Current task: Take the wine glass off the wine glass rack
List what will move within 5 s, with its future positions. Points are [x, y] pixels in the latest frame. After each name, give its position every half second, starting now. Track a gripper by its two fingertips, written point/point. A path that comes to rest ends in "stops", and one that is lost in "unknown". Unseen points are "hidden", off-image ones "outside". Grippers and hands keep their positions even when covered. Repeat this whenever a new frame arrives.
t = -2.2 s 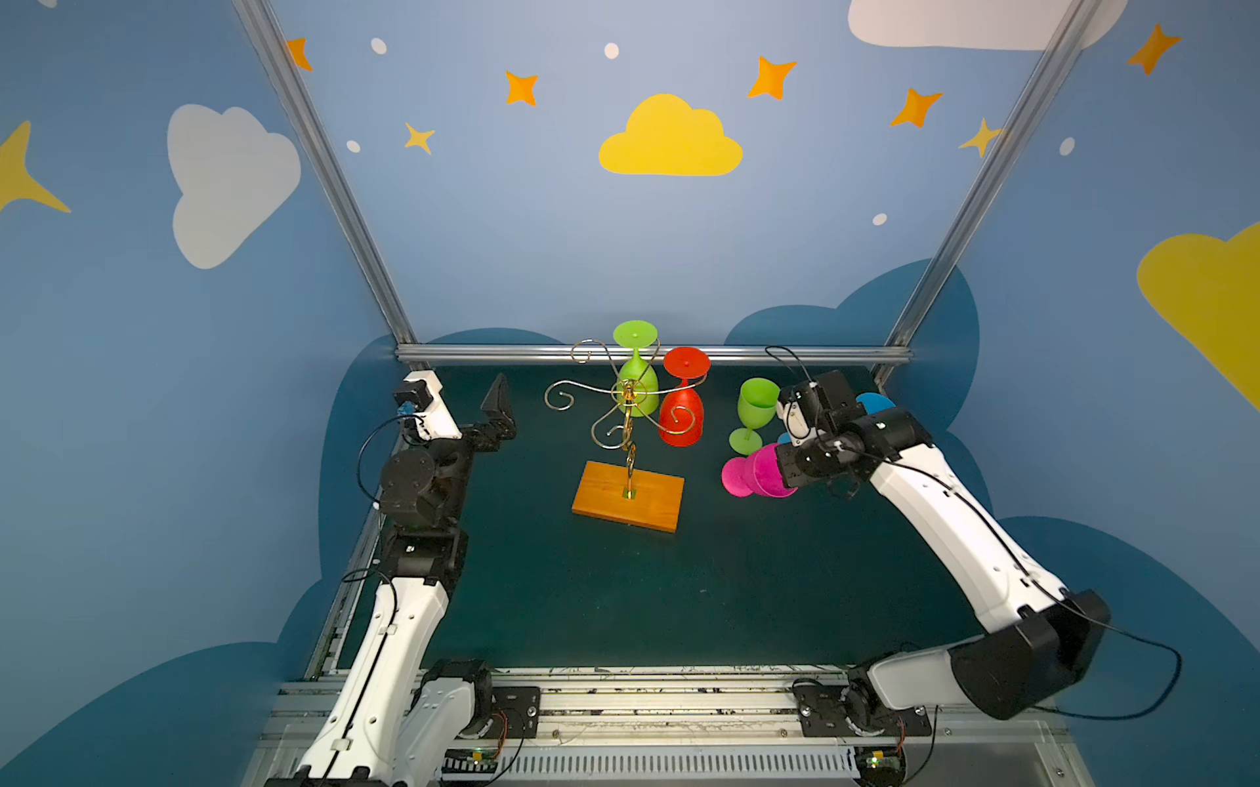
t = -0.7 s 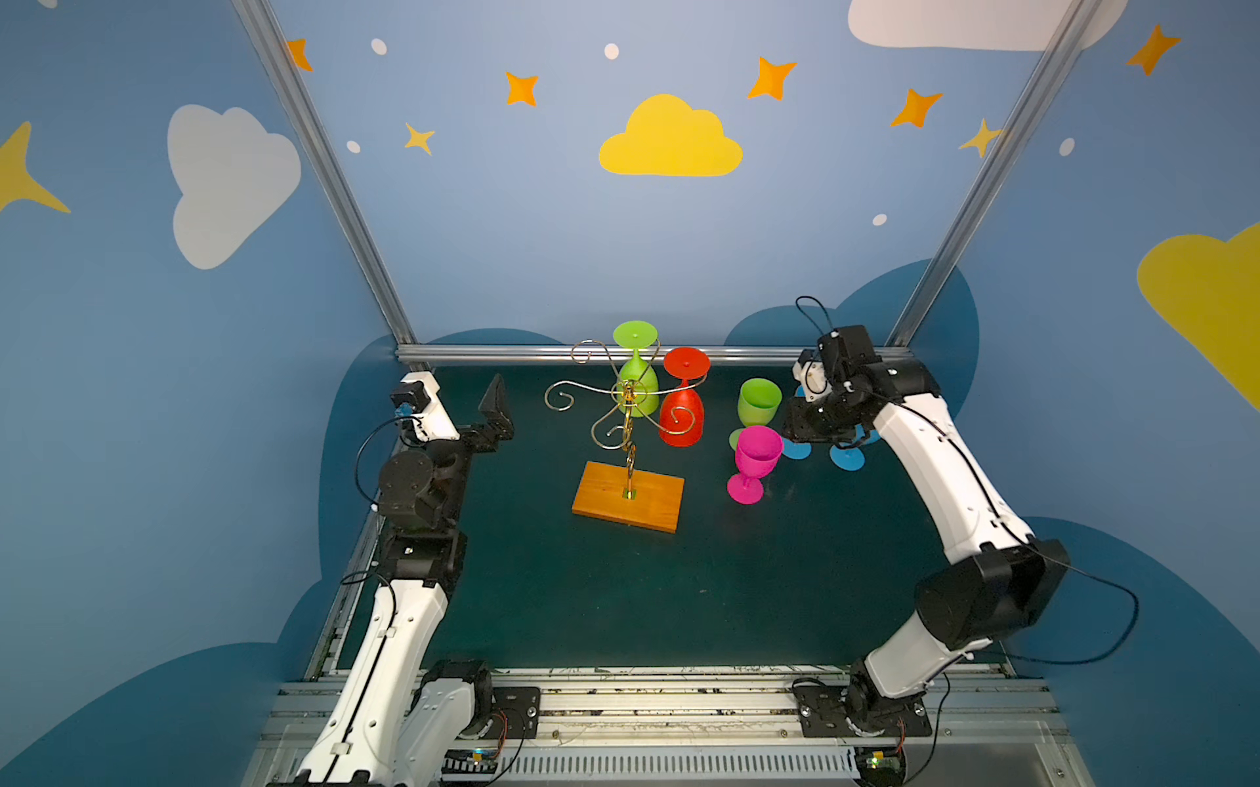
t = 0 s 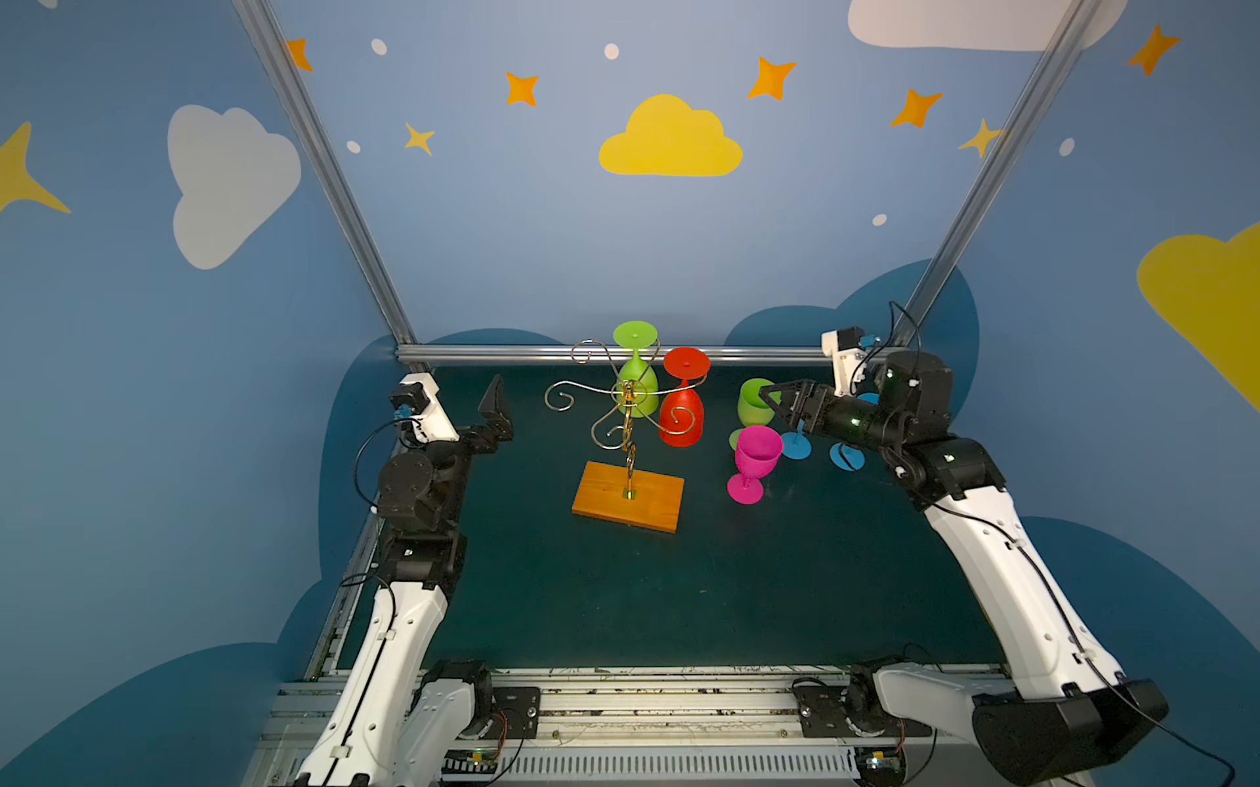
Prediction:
red wine glass: [683, 401] [683, 401] [682, 400] [682, 396] [687, 390] [695, 381] [700, 381] [703, 384] [691, 391] [680, 388] [689, 373]
right gripper: [760, 399]/[772, 386] [724, 380]/[735, 366] [697, 366]/[706, 355] [690, 360]/[694, 355] [692, 357]/[694, 353] [695, 353]/[696, 349] [700, 354]/[702, 350] [707, 356]/[709, 352] [694, 365]/[696, 361] [681, 361]/[683, 357] [691, 344]/[693, 340]

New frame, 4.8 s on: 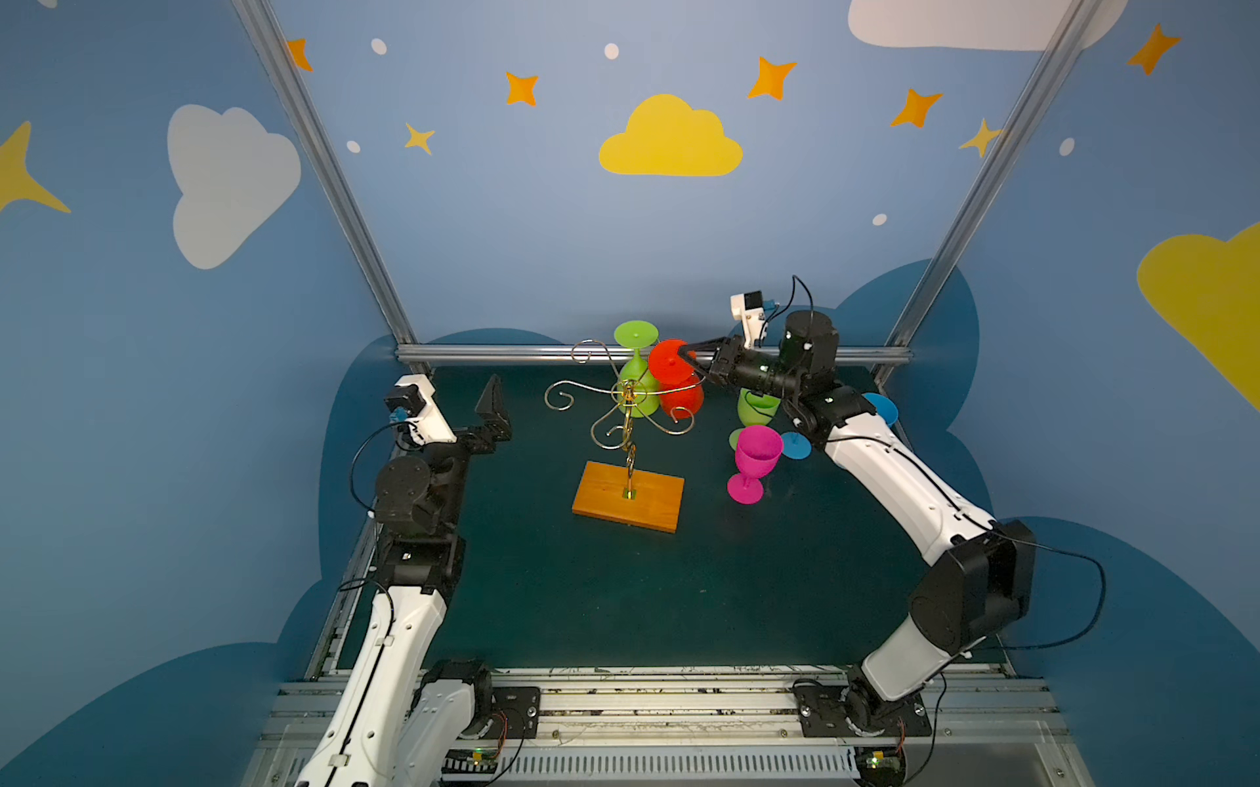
red wine glass: [677, 382] [703, 364] [735, 361] [779, 371] [771, 390] [742, 408] [731, 411] [721, 409] [711, 406] stops
left gripper: [425, 374]/[496, 374] [425, 374]/[496, 374] [449, 371]/[511, 377] [521, 363]/[556, 385] [643, 391]/[658, 417] [705, 403]/[711, 425] [715, 410]/[719, 422] [712, 408]/[713, 416] [699, 399]/[699, 405] [693, 393]/[693, 399] [694, 390]/[694, 396]
right gripper: [677, 352]/[679, 348] [707, 334]/[709, 331] [742, 338]/[744, 334] [790, 359]/[792, 355] [777, 384]/[779, 378] [748, 408]/[750, 402] [734, 413]/[736, 407] [733, 423]/[745, 406] [741, 438]/[771, 401] [735, 444]/[771, 391] [713, 439]/[743, 384]

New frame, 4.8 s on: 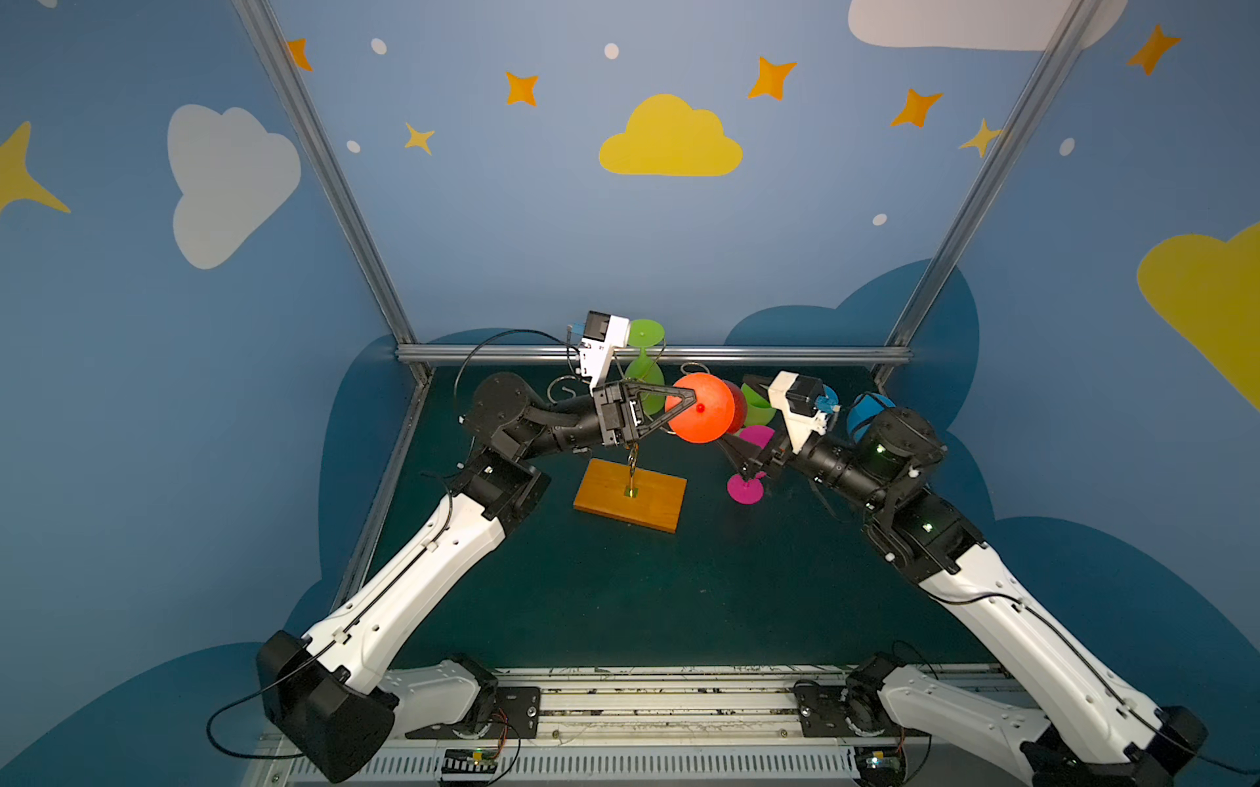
red wine glass: [709, 407] [707, 405] [711, 407] [709, 402] [707, 397] [716, 404] [735, 420] [739, 442] [727, 457] [720, 451] [720, 440]
left gripper: [695, 393]/[695, 399] [693, 386]/[693, 392] [697, 392]/[697, 397] [695, 381]/[695, 387] [693, 372]/[693, 378] [686, 375]/[687, 385] [671, 377]/[677, 390] [666, 375]/[688, 411] [667, 389]/[687, 423] [661, 401]/[671, 417] [647, 399]/[654, 406]
right gripper: [719, 441]/[746, 382] [705, 437]/[738, 388] [705, 441]/[740, 390] [700, 433]/[740, 390] [694, 426]/[740, 390] [699, 434]/[746, 400] [716, 449]/[763, 421] [723, 469]/[770, 451] [713, 483]/[759, 466] [707, 483]/[758, 462] [743, 479]/[788, 448]

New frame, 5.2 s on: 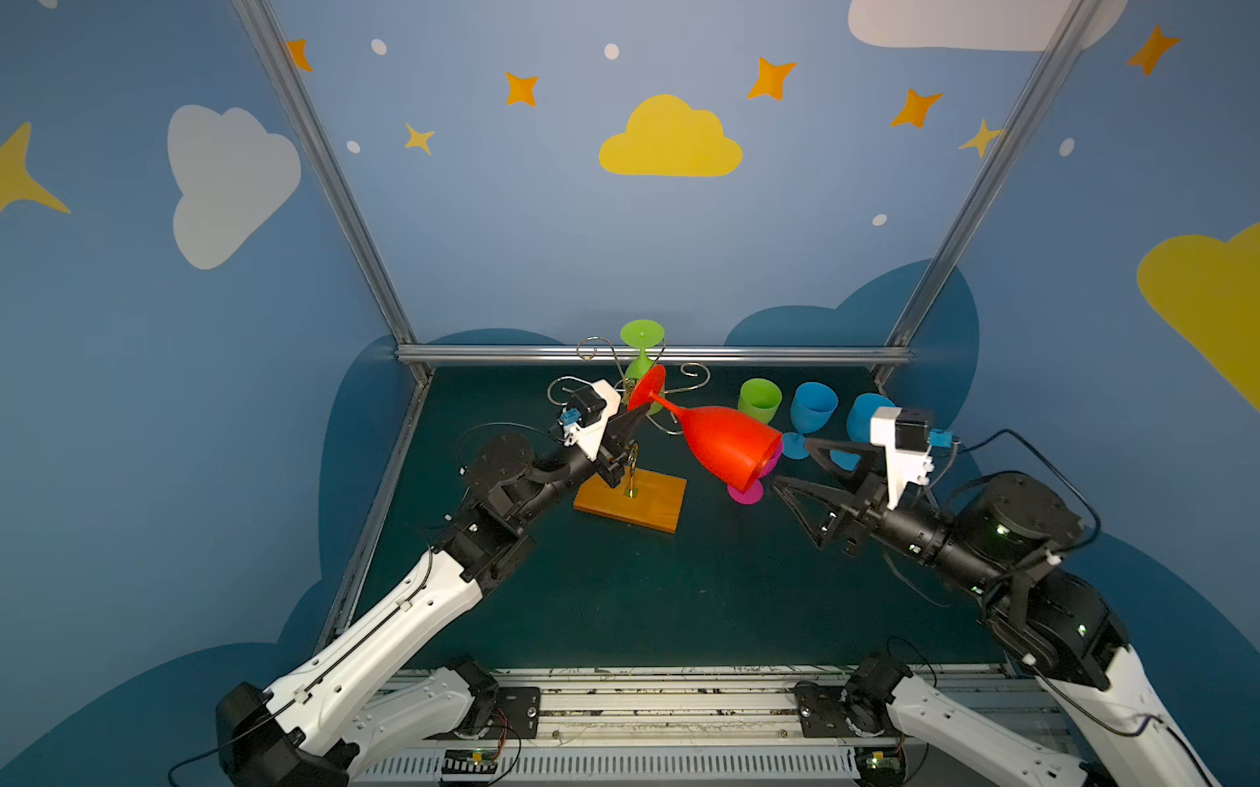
red wine glass: [717, 437] [714, 432] [733, 438] [783, 461] [797, 509] [799, 538] [810, 516] [807, 494] [803, 480] stops
left gripper: [642, 397]/[648, 403] [639, 396]/[645, 402] [609, 390]/[628, 400] [535, 376]/[589, 397] [471, 385]/[539, 398] [428, 403]/[499, 404] [416, 410]/[487, 408] [412, 413]/[484, 409] [412, 413]/[482, 409] [409, 413]/[480, 411] [430, 401]/[500, 401]
right gripper: [770, 480]/[805, 441] [762, 463]/[784, 432] [780, 461]/[794, 437] [836, 482]/[848, 464] [842, 516]/[851, 506] [824, 530]/[833, 525] [822, 503]/[832, 501] [819, 480]/[829, 484] [813, 466]/[823, 470] [829, 445]/[837, 425] [820, 437]/[831, 421]

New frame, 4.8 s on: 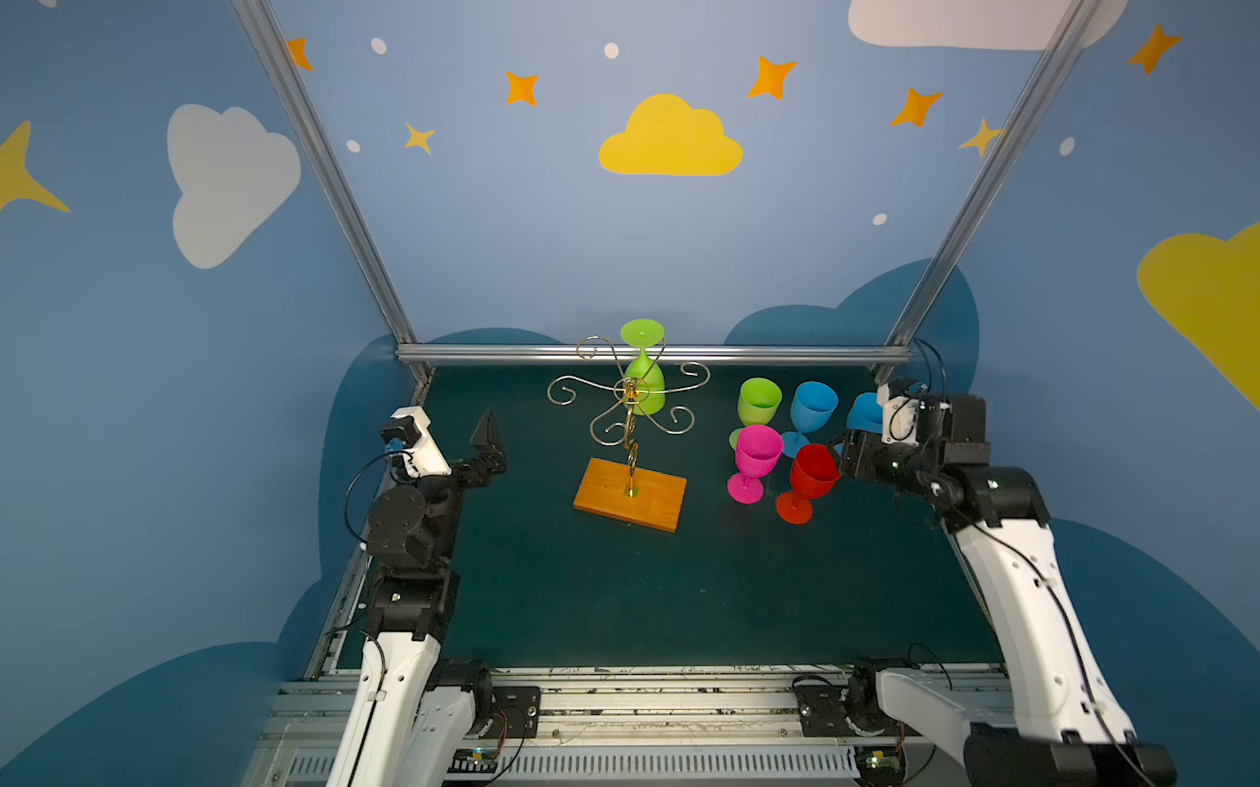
left gripper: [419, 409]/[490, 409] [447, 390]/[514, 388] [449, 398]/[515, 397] [450, 406]/[516, 405] stops
right gripper: [837, 458]/[845, 437] [795, 405]/[811, 397] [734, 368]/[747, 360] [674, 330]/[682, 322] [657, 324]/[662, 318] [651, 326]/[653, 322] [647, 326]/[649, 322] [644, 325]/[646, 321] [652, 315]/[654, 311] [658, 313]/[660, 309] [664, 318]/[666, 314]

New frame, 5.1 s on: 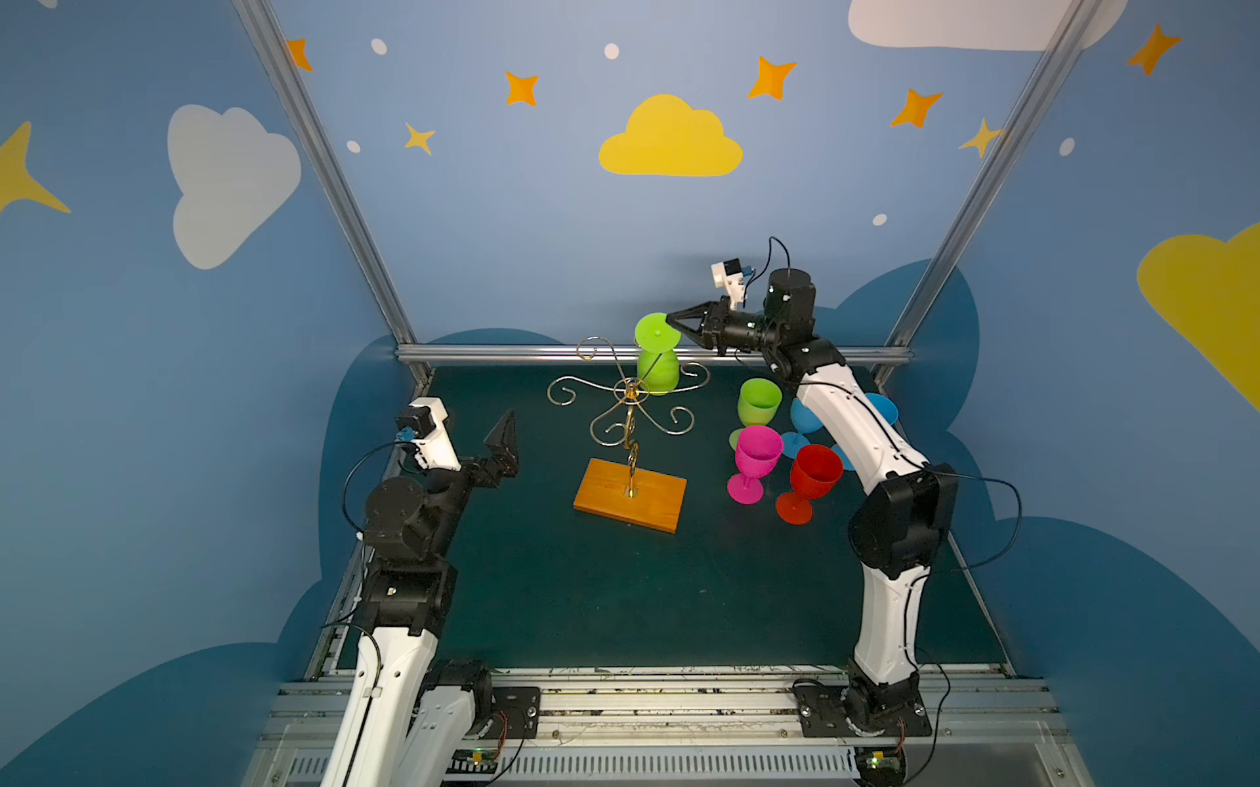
green wine glass: [658, 354] [649, 356] [630, 352] [629, 339] [652, 323] [713, 291] [740, 333] [722, 363] [694, 382] [688, 386] [683, 388]
left gripper: [449, 411]/[512, 409] [449, 411]/[512, 409] [449, 411]/[511, 409] [447, 411]/[510, 409] [447, 411]/[510, 409] [465, 401]/[520, 403] [551, 382]/[575, 393] [644, 390]/[652, 405] [676, 399]/[679, 408] stops
right gripper: [665, 319]/[667, 315] [656, 322]/[658, 318] [638, 318]/[640, 314] [635, 306]/[637, 302] [661, 291]/[664, 287] [724, 262]/[727, 258] [754, 313]/[756, 307] [729, 350]/[731, 344] [696, 375]/[698, 369] [684, 386]/[691, 375] [689, 403]/[713, 372]

